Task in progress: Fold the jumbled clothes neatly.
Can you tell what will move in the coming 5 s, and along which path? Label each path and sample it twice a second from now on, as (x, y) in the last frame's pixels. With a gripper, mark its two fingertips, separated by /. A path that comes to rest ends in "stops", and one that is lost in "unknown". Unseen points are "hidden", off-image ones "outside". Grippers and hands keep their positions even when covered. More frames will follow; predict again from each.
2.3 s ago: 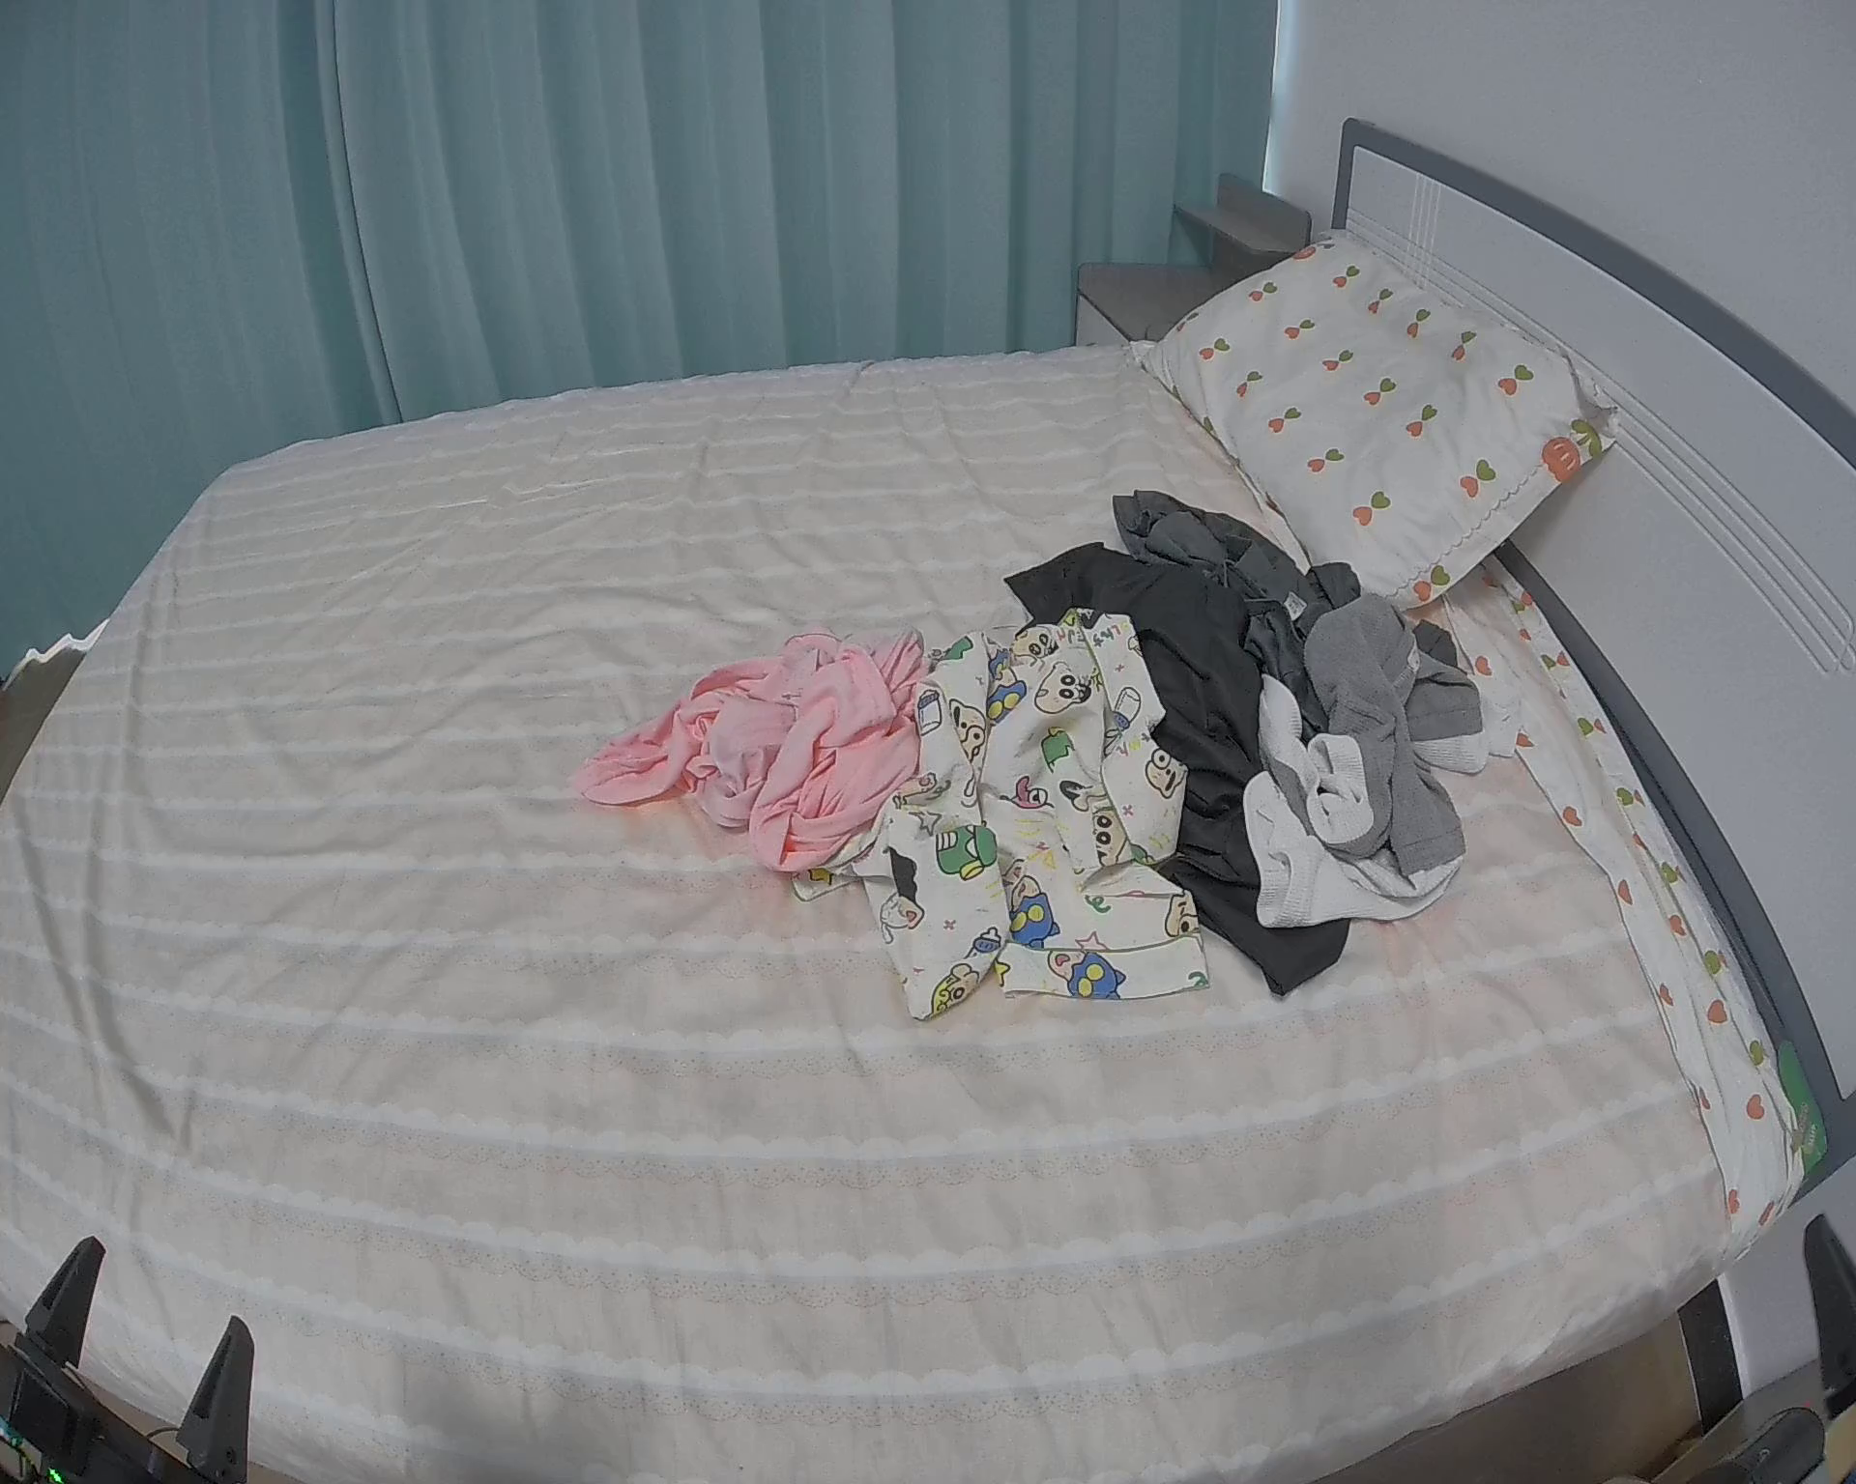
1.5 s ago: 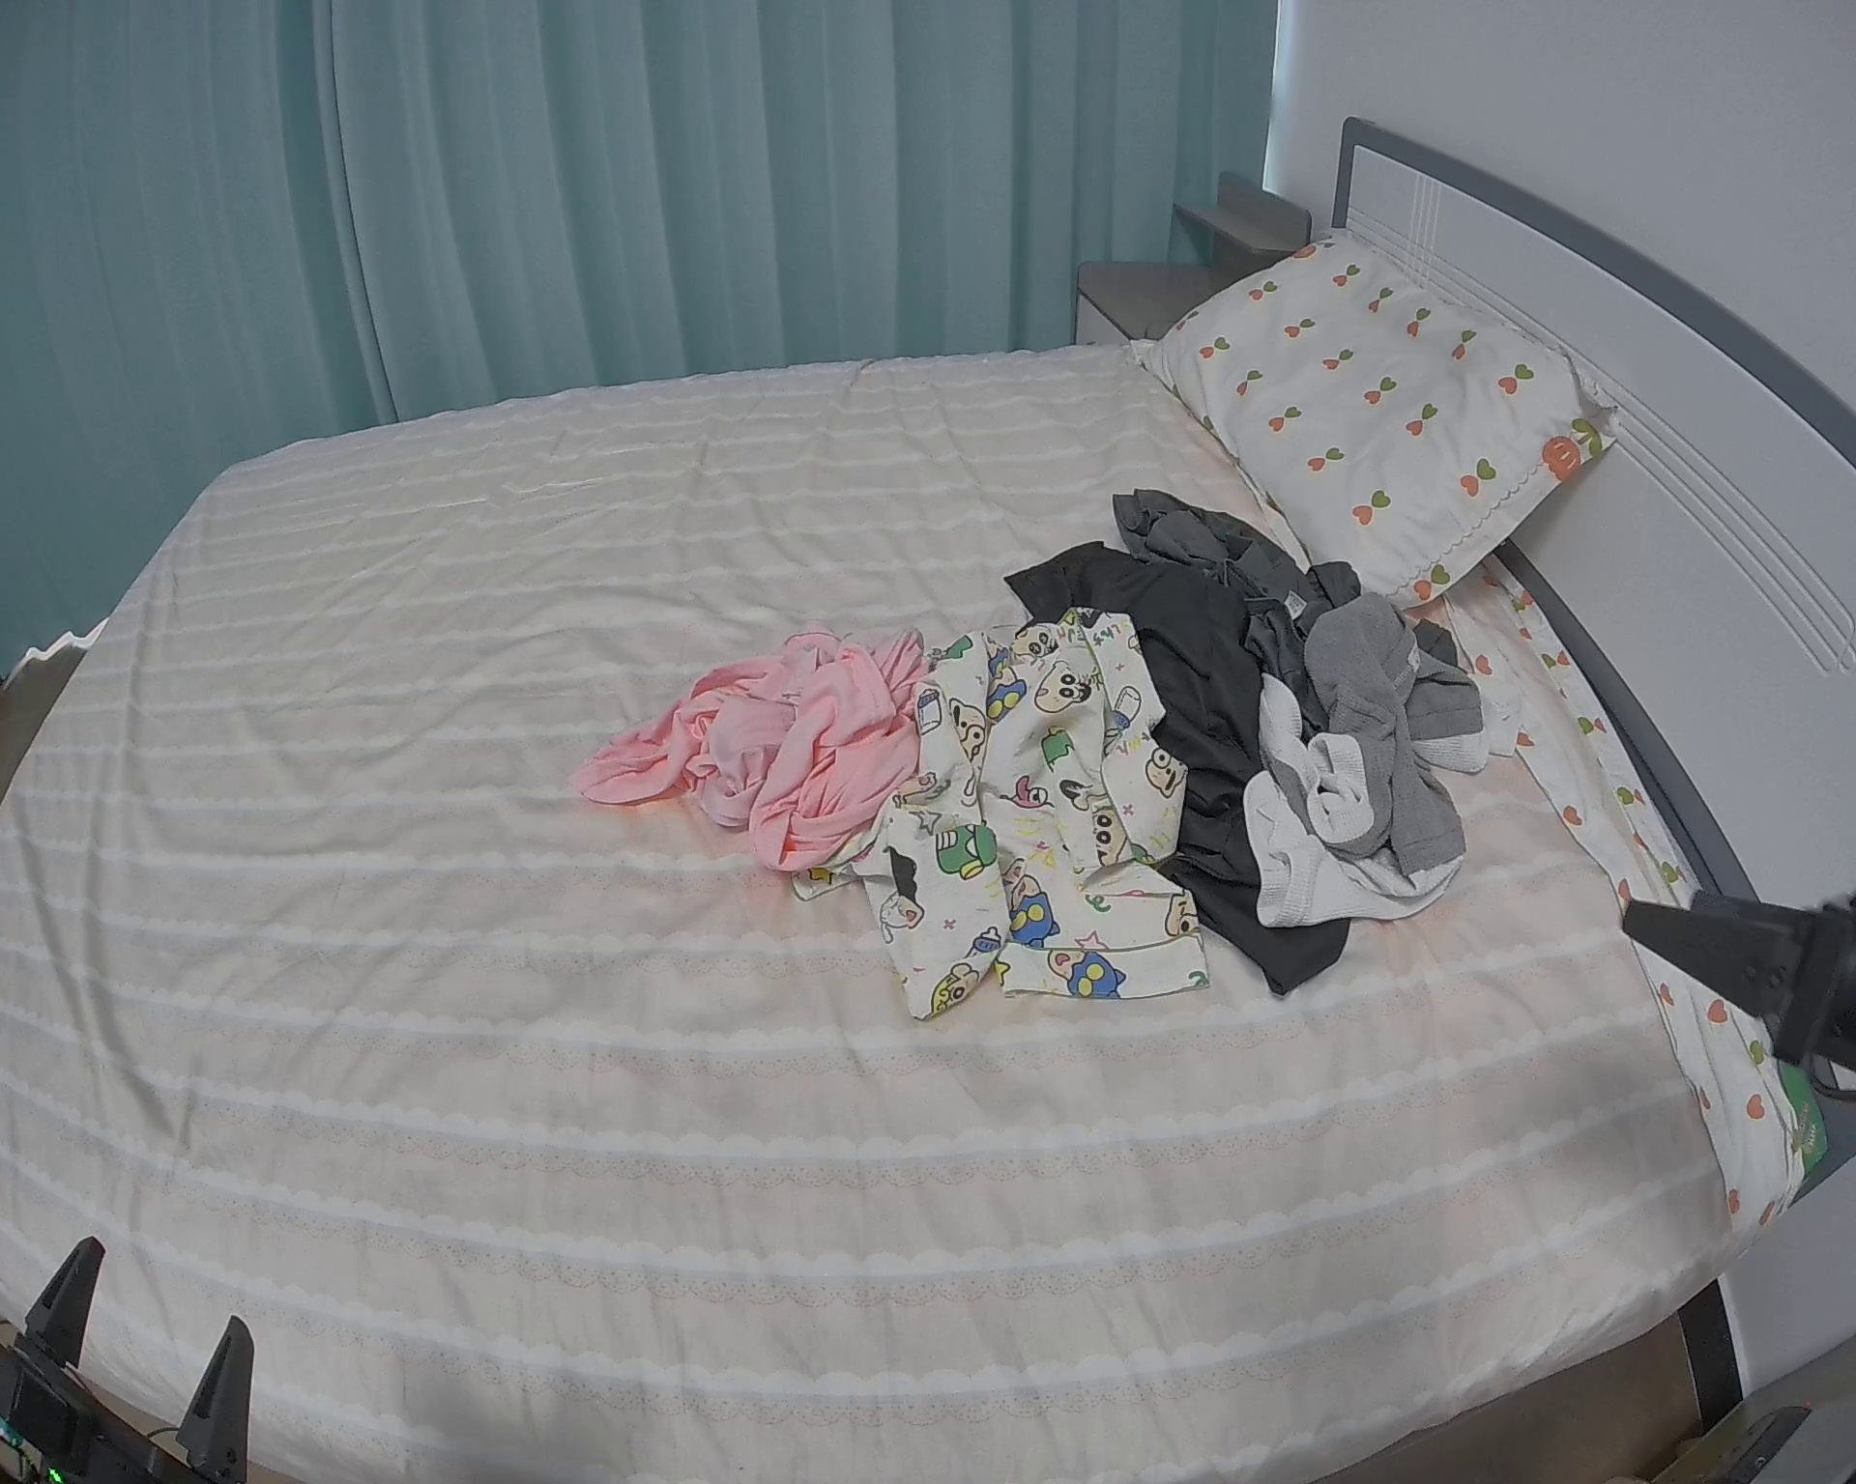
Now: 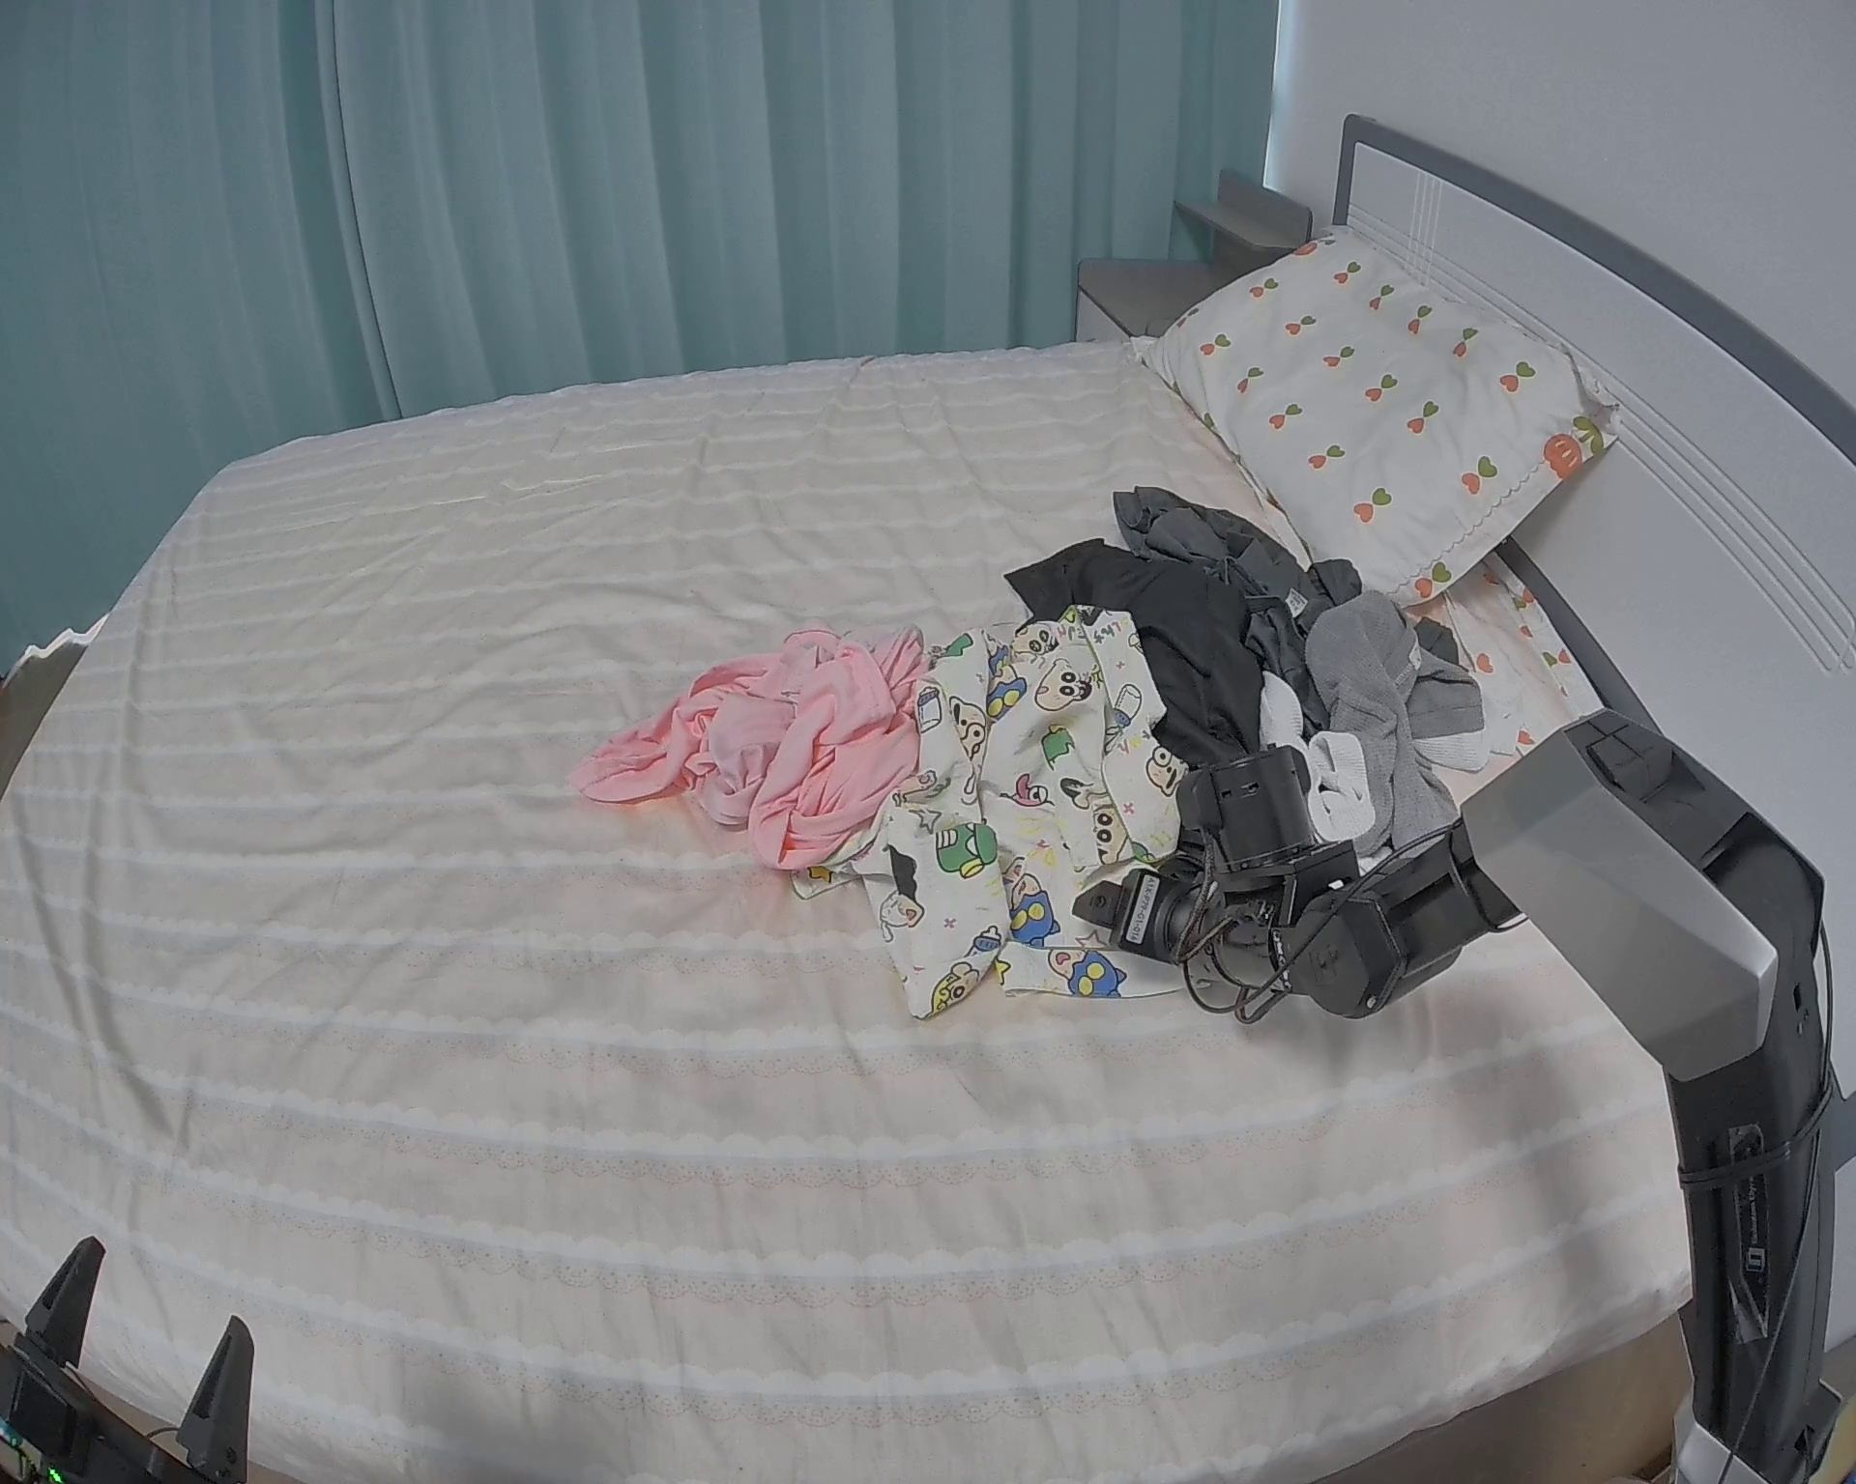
white cartoon-print pajama shirt: (1027, 814) (1025, 816) (1024, 817) (1044, 852) (1044, 885) (1104, 867) (1190, 812) (1186, 803) (1193, 783) (1201, 762) (1206, 755)
robot's left gripper: (100, 1244)/(234, 1319) (100, 1244)/(235, 1320) (100, 1244)/(234, 1319) (100, 1244)/(234, 1319) (100, 1243)/(238, 1322) outside/(68, 1199) (416, 1172)/(518, 1381) (657, 1132)/(762, 1300) (776, 1087)/(910, 1202) (819, 1019)/(960, 1114) (844, 977)/(984, 1055)
robot's right gripper: (1085, 908)/(1198, 945) (1115, 928)/(1124, 930) (1136, 957)/(1141, 959) (1177, 1018)/(1182, 1020) (1217, 982)/(1221, 983) (1303, 772)/(1304, 775) (1378, 422)/(1377, 432) (1350, 322)/(1347, 335) (1334, 219)/(1331, 235) (1315, 219)/(1313, 234) (1309, 233)/(1307, 249)

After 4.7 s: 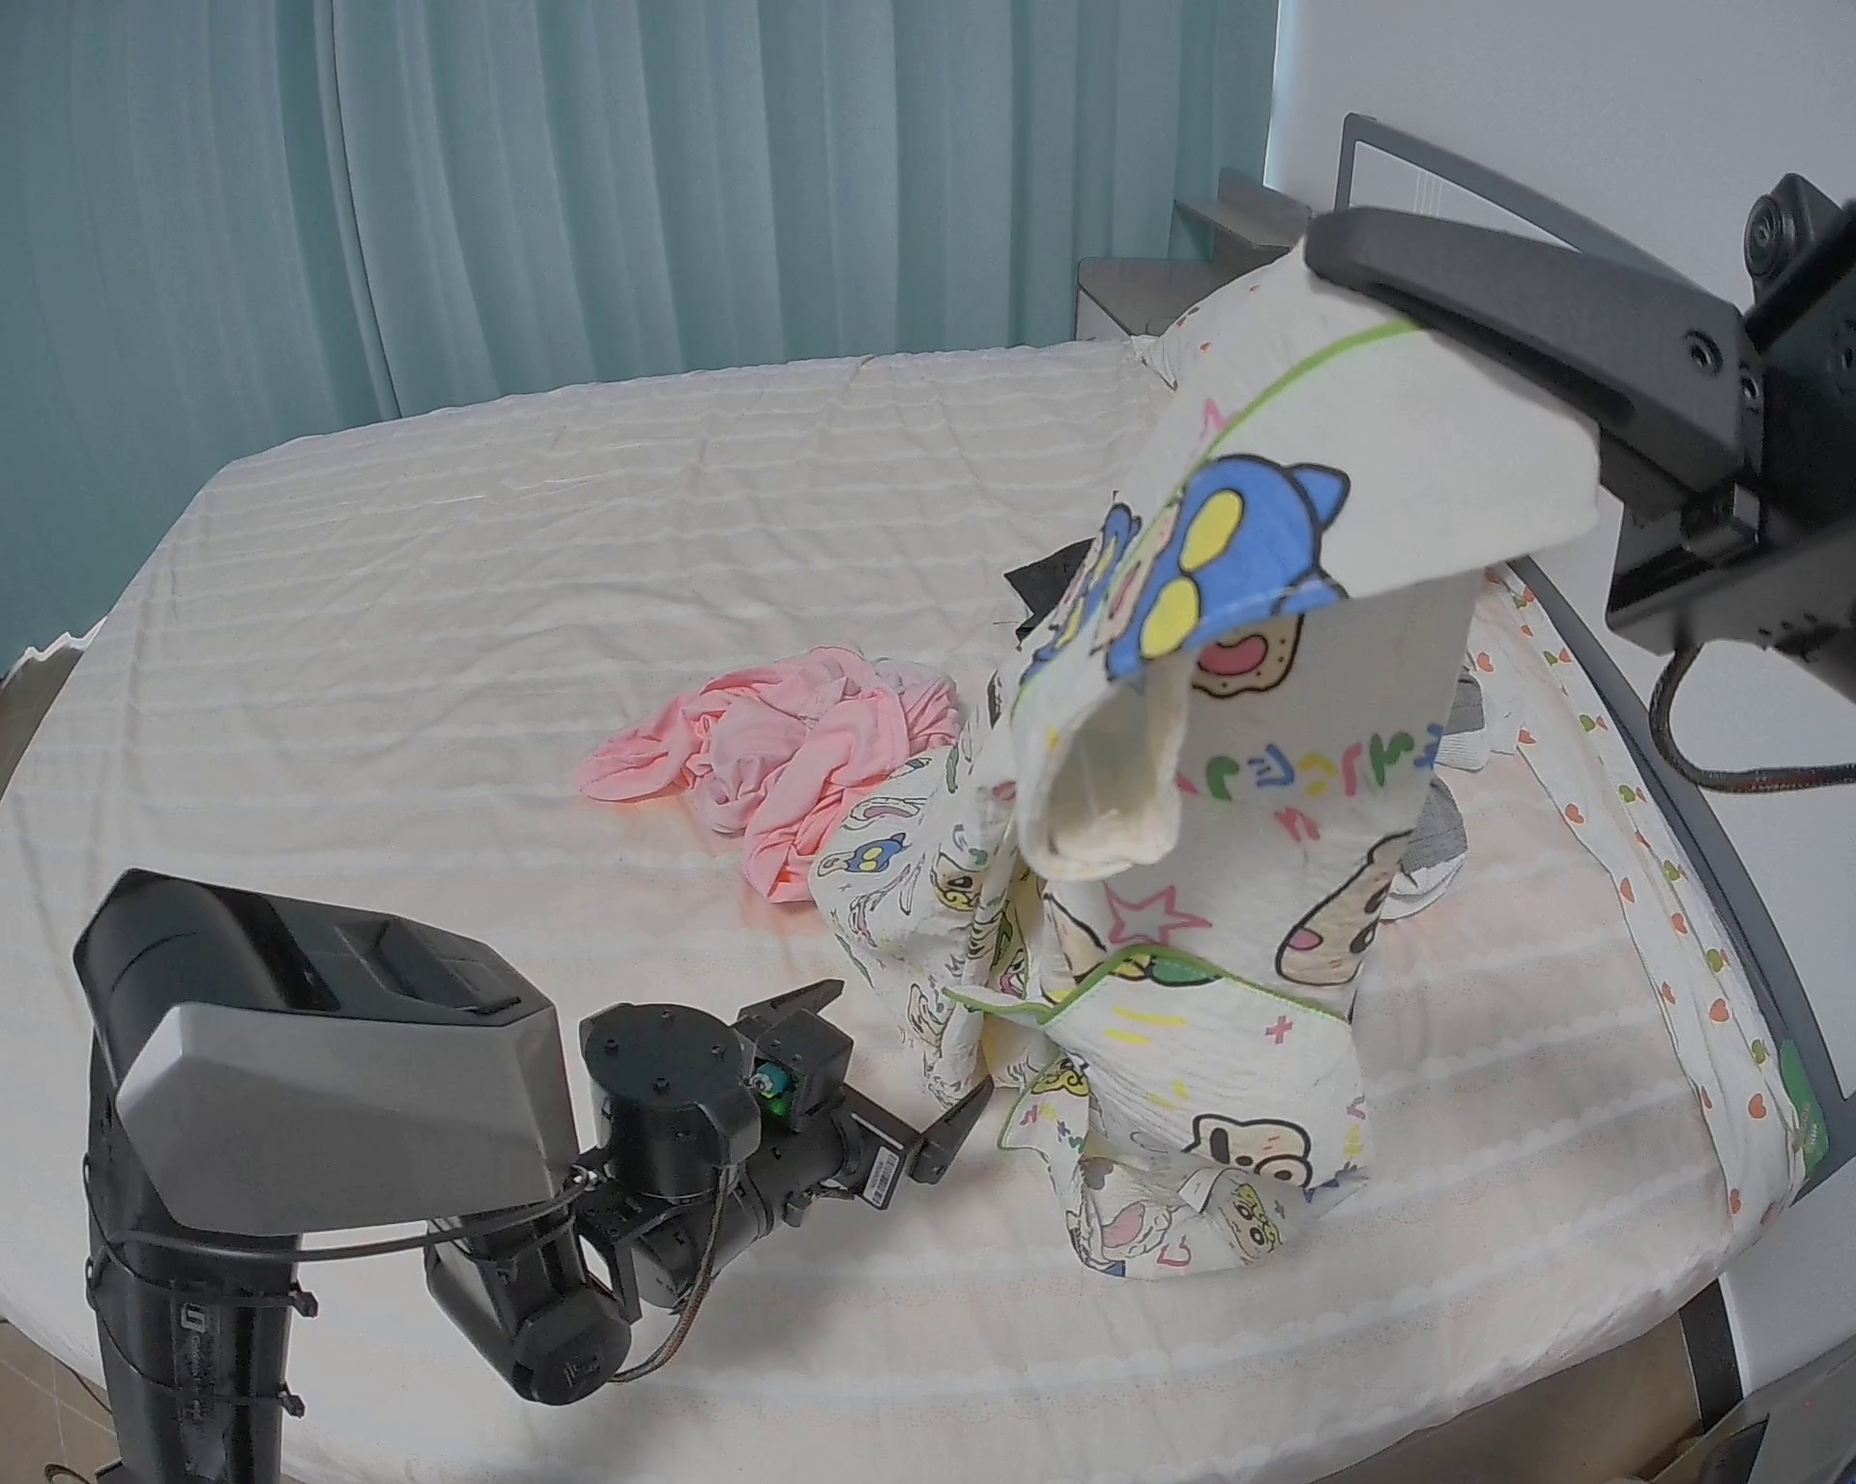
white cartoon-print pajama shirt: (1203, 754) (1207, 756) (1211, 758) (1240, 793) (1176, 797) (1040, 699) (981, 682) (970, 720) (959, 758) (943, 742) (930, 748)
robot's left gripper: (836, 990)/(977, 1078) (846, 954)/(986, 1025) (911, 1012)/(917, 1016) (828, 903)/(835, 905) (569, 580)/(576, 579) (320, 314)/(327, 310) (226, 447)/(232, 444) (207, 503)/(213, 501) (186, 490)/(192, 487) (173, 490)/(179, 487) (139, 527)/(145, 524)
robot's right gripper: (1314, 217)/(1312, 233) (1306, 234)/(1304, 249) (1322, 223)/(1320, 239) (1447, 267)/(1444, 280) (1608, 366)/(1607, 373) (1734, 202)/(1732, 210) (1718, 261)/(1716, 270) (1767, 244)/(1763, 253) (1768, 251)/(1765, 260) (1753, 251)/(1750, 261) (1728, 241)/(1725, 251)

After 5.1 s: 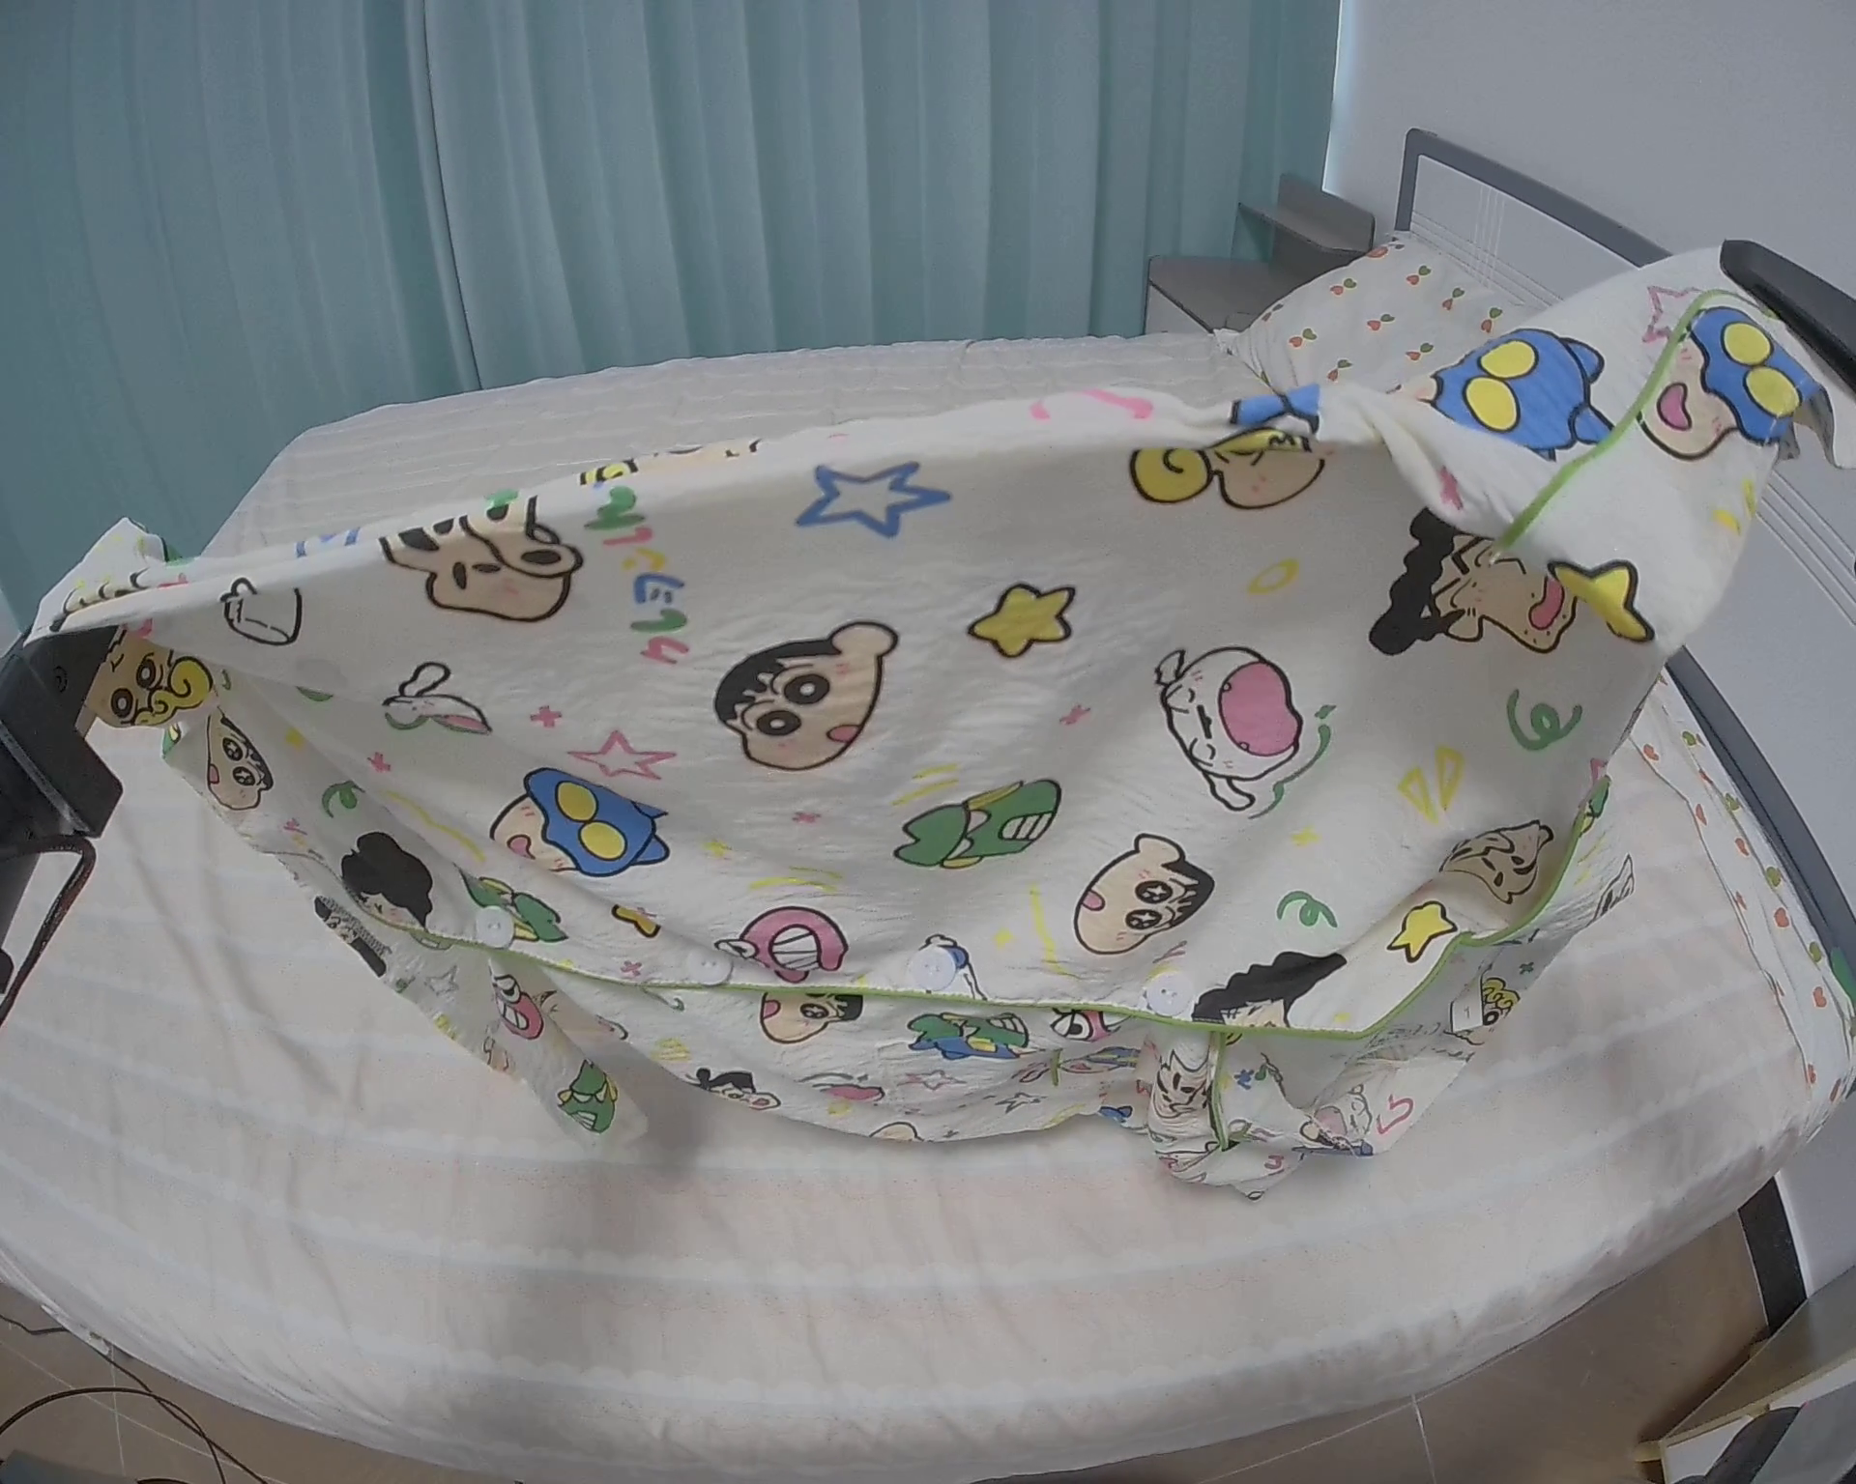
white cartoon-print pajama shirt: (928, 751) (901, 781) (905, 772) (914, 766) (914, 812) (957, 980) (942, 1000) (937, 1036) (927, 1078) (908, 1126) (905, 1132)
robot's left gripper: (130, 544)/(135, 542) (93, 541)/(98, 538) (96, 559)/(101, 556) (83, 603)/(88, 601) (58, 623)/(62, 621) (181, 770)/(187, 770) (289, 751)/(296, 750) (379, 725)/(386, 723) (471, 750)/(477, 749) (542, 818)/(548, 817) (565, 828)/(584, 822)
robot's right gripper: (1723, 242)/(1720, 252) (1698, 235)/(1694, 245) (1741, 250)/(1736, 259) (1825, 251)/(1820, 259) (1846, 235)/(1841, 243) (1703, 417)/(1699, 425) (1580, 471)/(1580, 478) (1475, 467)/(1477, 472) (1366, 537)/(1369, 542) (1253, 672)/(1257, 676) (1186, 705)/(1212, 724)

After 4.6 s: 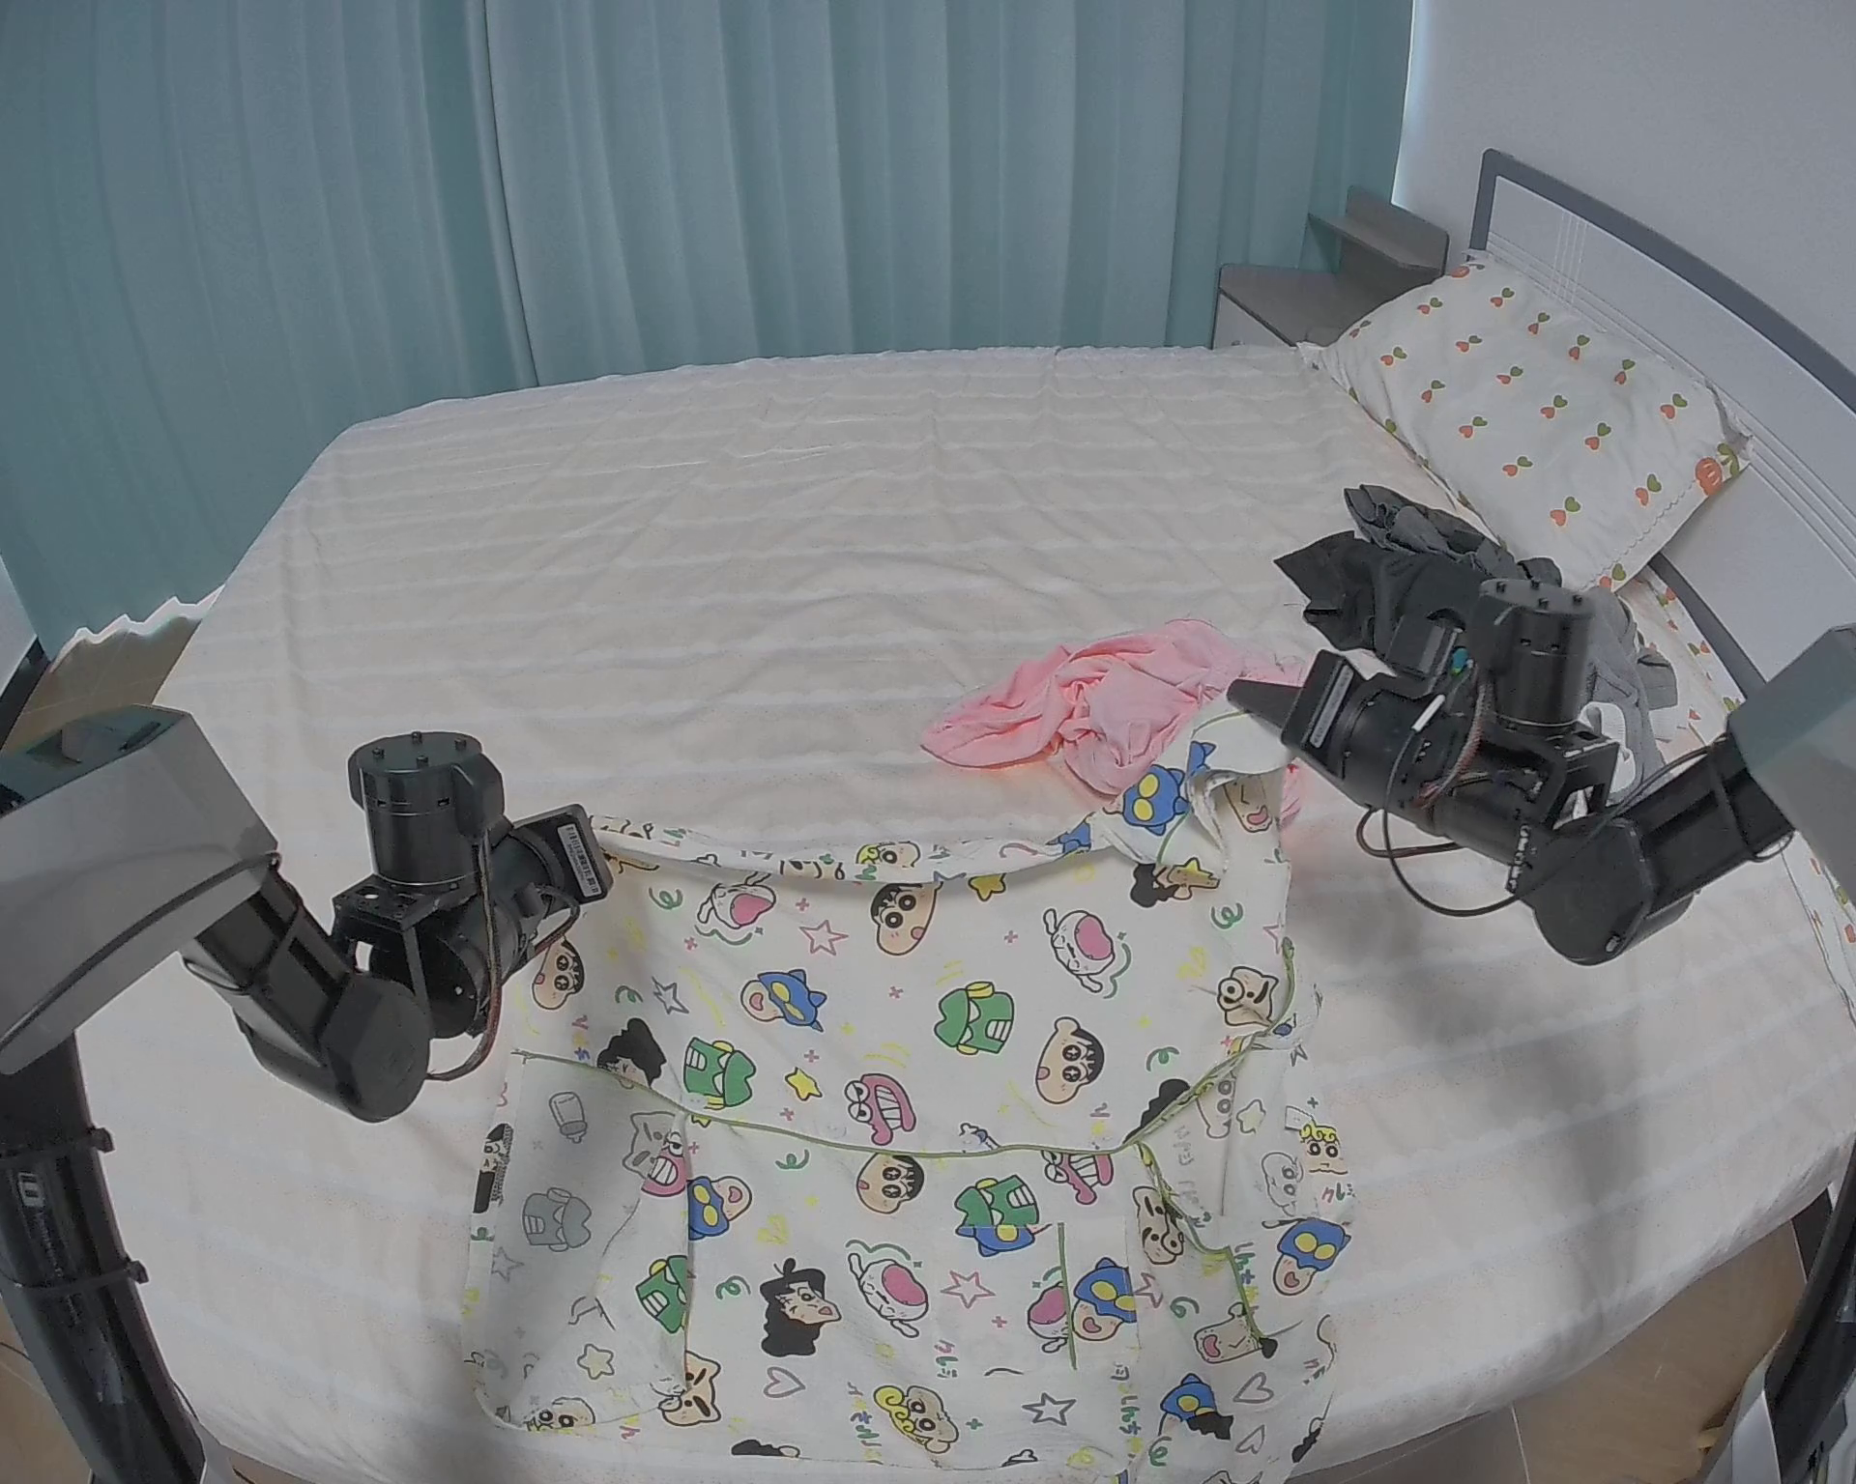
robot's left gripper: (551, 823)/(557, 821) (550, 837)/(609, 817) (490, 834)/(599, 790) (426, 827)/(527, 778) (448, 885)/(541, 826) (450, 959)/(527, 882) (458, 1085)/(513, 989) (464, 1124)/(508, 1020) (466, 1114)/(510, 1012) (476, 1131)/(521, 1030) (479, 1137)/(525, 1037)
robot's right gripper: (1234, 694)/(1238, 697) (1169, 698)/(1226, 738) (1194, 656)/(1270, 724) (1213, 627)/(1268, 726) (1239, 624)/(1283, 745) (1250, 772)/(1334, 847) (1306, 979)/(1377, 1011) (1250, 1035)/(1320, 1068) (1263, 1038)/(1329, 1073) (1258, 1052)/(1324, 1088) (1254, 1066)/(1300, 1092)

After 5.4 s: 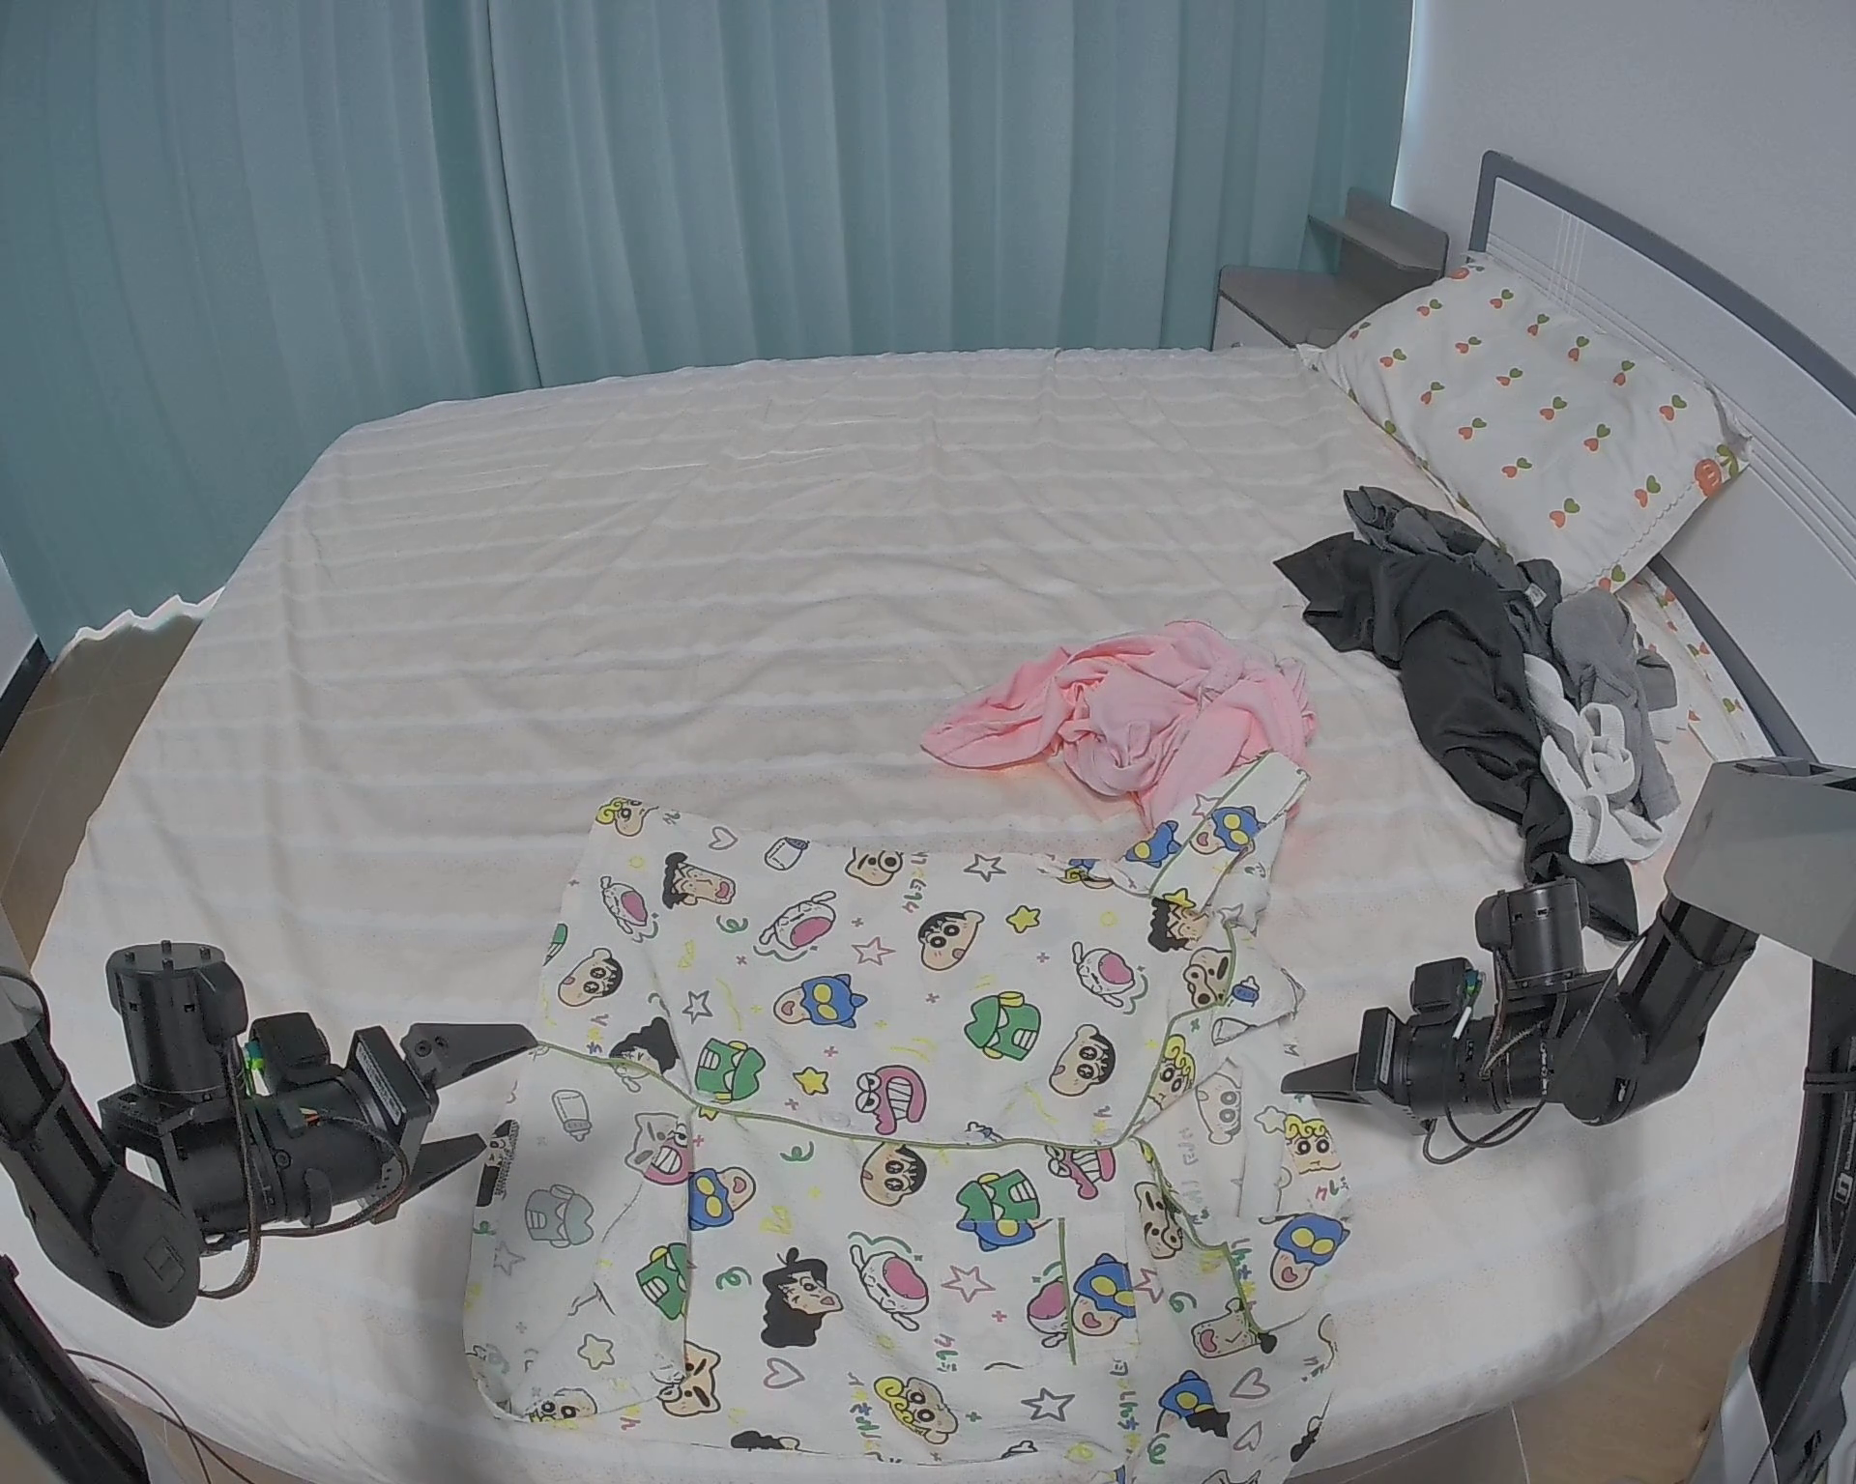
white cartoon-print pajama shirt: (908, 1136) (908, 1136) (908, 1136) (911, 1136) (935, 1139) (956, 1139) stops
robot's left gripper: (478, 1138)/(525, 1037) (478, 1139)/(524, 1038) (477, 1139)/(523, 1038) (477, 1139)/(522, 1038) (476, 1138)/(522, 1038) (476, 1139)/(522, 1038) (485, 1158)/(542, 1068) (566, 1288)/(668, 1220) (612, 1346)/(719, 1276) (635, 1297)/(713, 1239) (618, 1201)/(623, 1198)
robot's right gripper: (1285, 1083)/(1288, 1085) (1270, 1077)/(1316, 1107) (1293, 1103)/(1316, 1115) (1313, 1117)/(1316, 1118) (1408, 1070)/(1413, 1070) (1455, 1061)/(1460, 1060) (1462, 1041)/(1490, 1040) (1416, 1002)/(1522, 1000) stops

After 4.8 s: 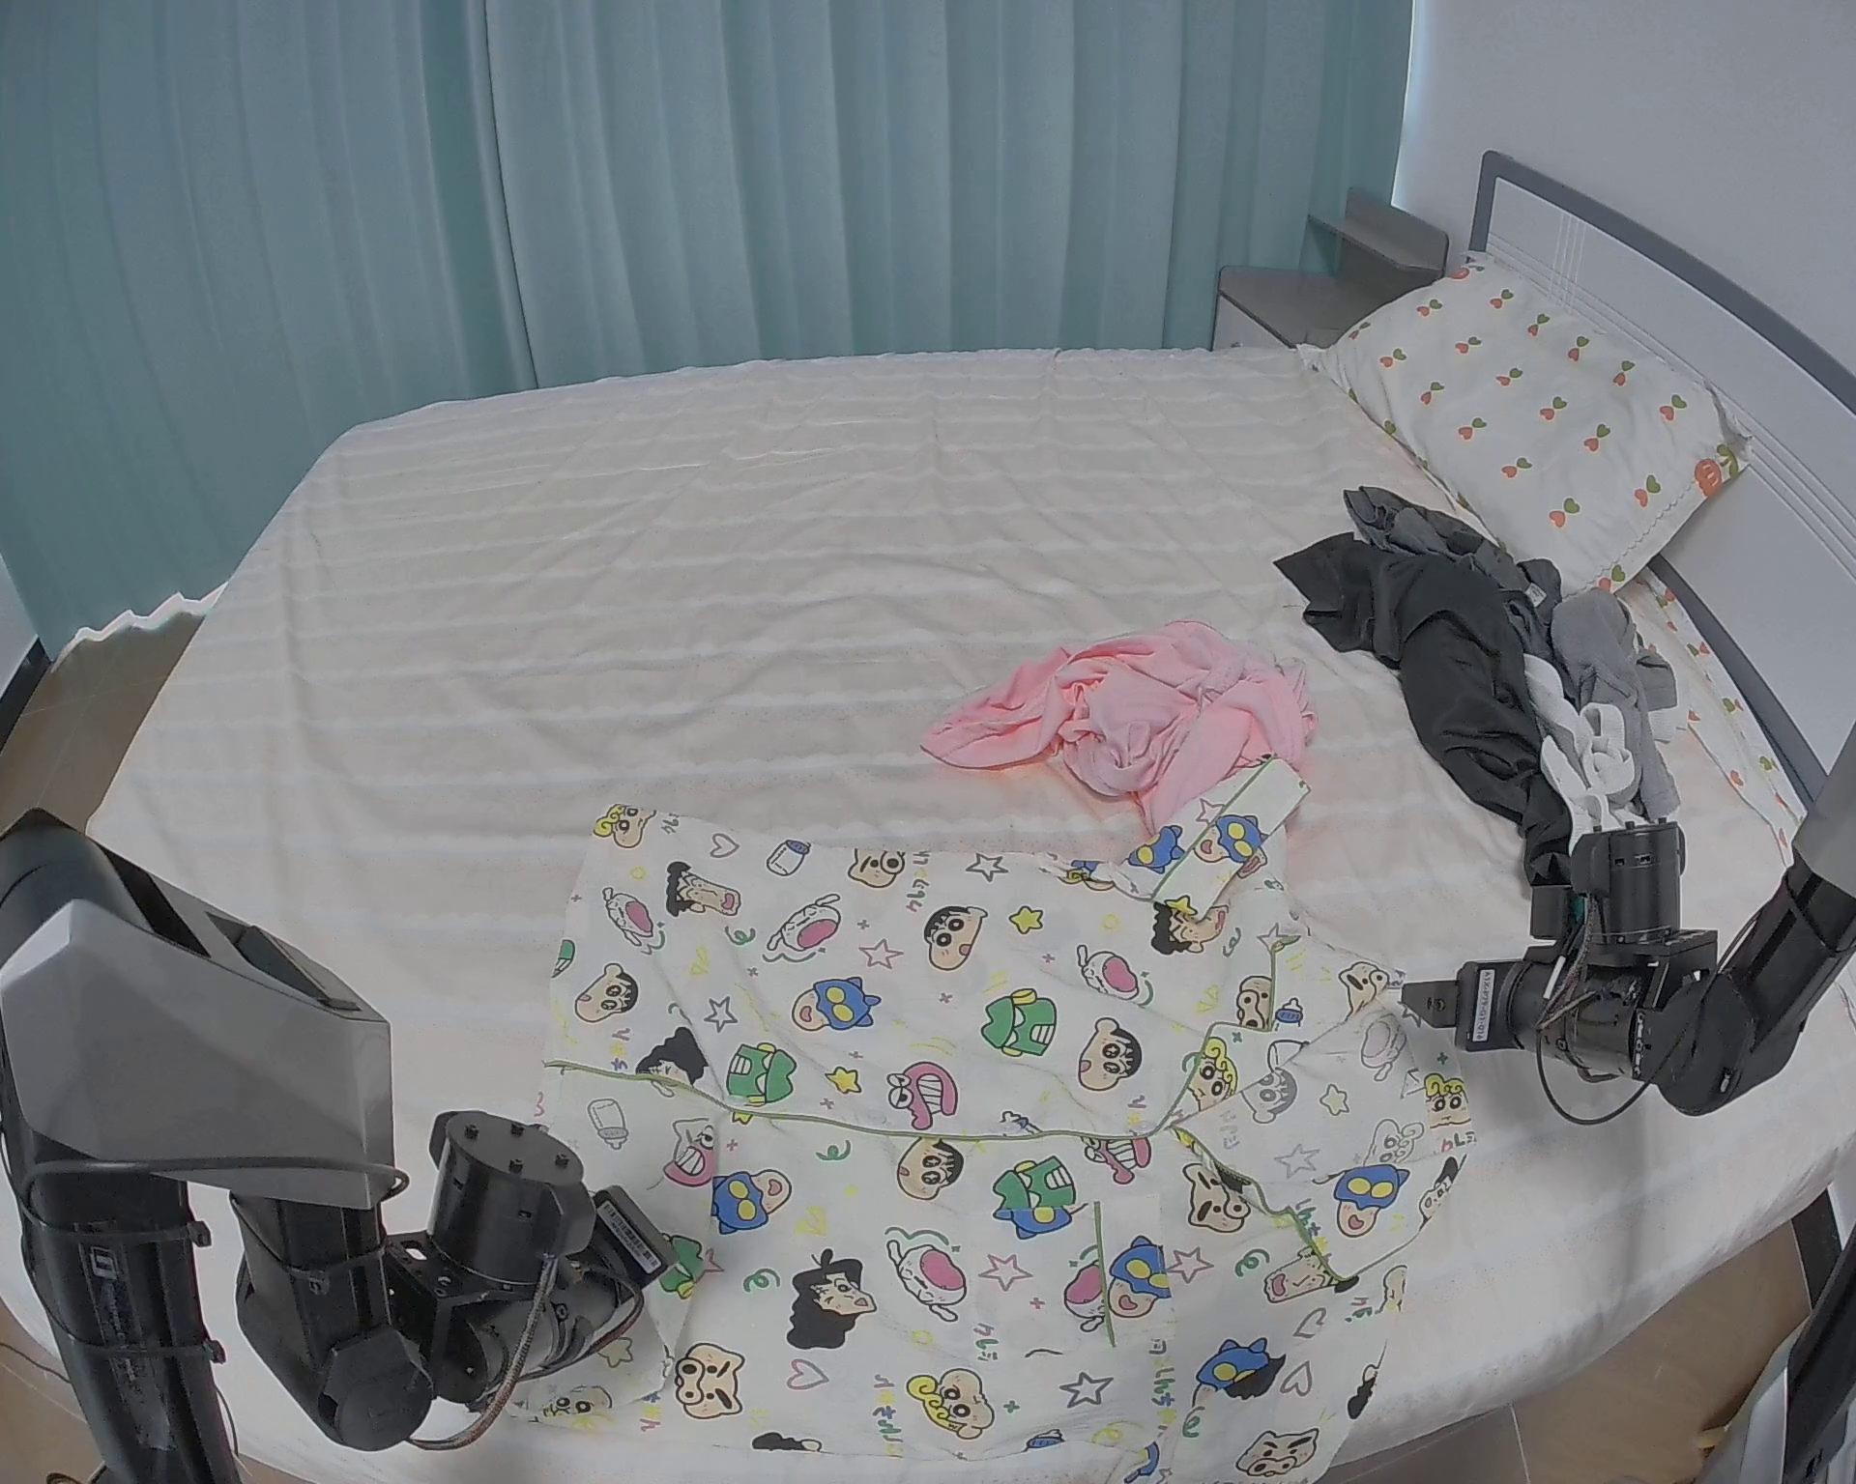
white cartoon-print pajama shirt: (966, 1139) (963, 1139) (960, 1139) (956, 1139) (954, 1139) (954, 1139) (954, 1139) (954, 1139) (954, 1139) (956, 1070) (954, 997)
robot's left gripper: (647, 1238)/(652, 1235) (578, 1144)/(582, 1140) (555, 1099)/(559, 1096) (537, 1093)/(540, 1090) (496, 1115)/(542, 1071) (471, 1177)/(569, 1159) (445, 1284)/(554, 1311) (404, 1335)/(513, 1375) (406, 1274)/(503, 1273) (424, 1286)/(510, 1274) (426, 1292)/(509, 1269)
robot's right gripper: (1409, 991)/(1518, 987) (1407, 994)/(1516, 988) (1407, 995)/(1517, 989) (1407, 997)/(1517, 991) (1407, 999)/(1516, 993) (1407, 1001)/(1516, 995) (1402, 1005)/(1512, 998) (1396, 1011)/(1507, 1002) (1395, 1006)/(1507, 996) (1358, 1209)/(1470, 1176) (1283, 1258)/(1392, 1227)

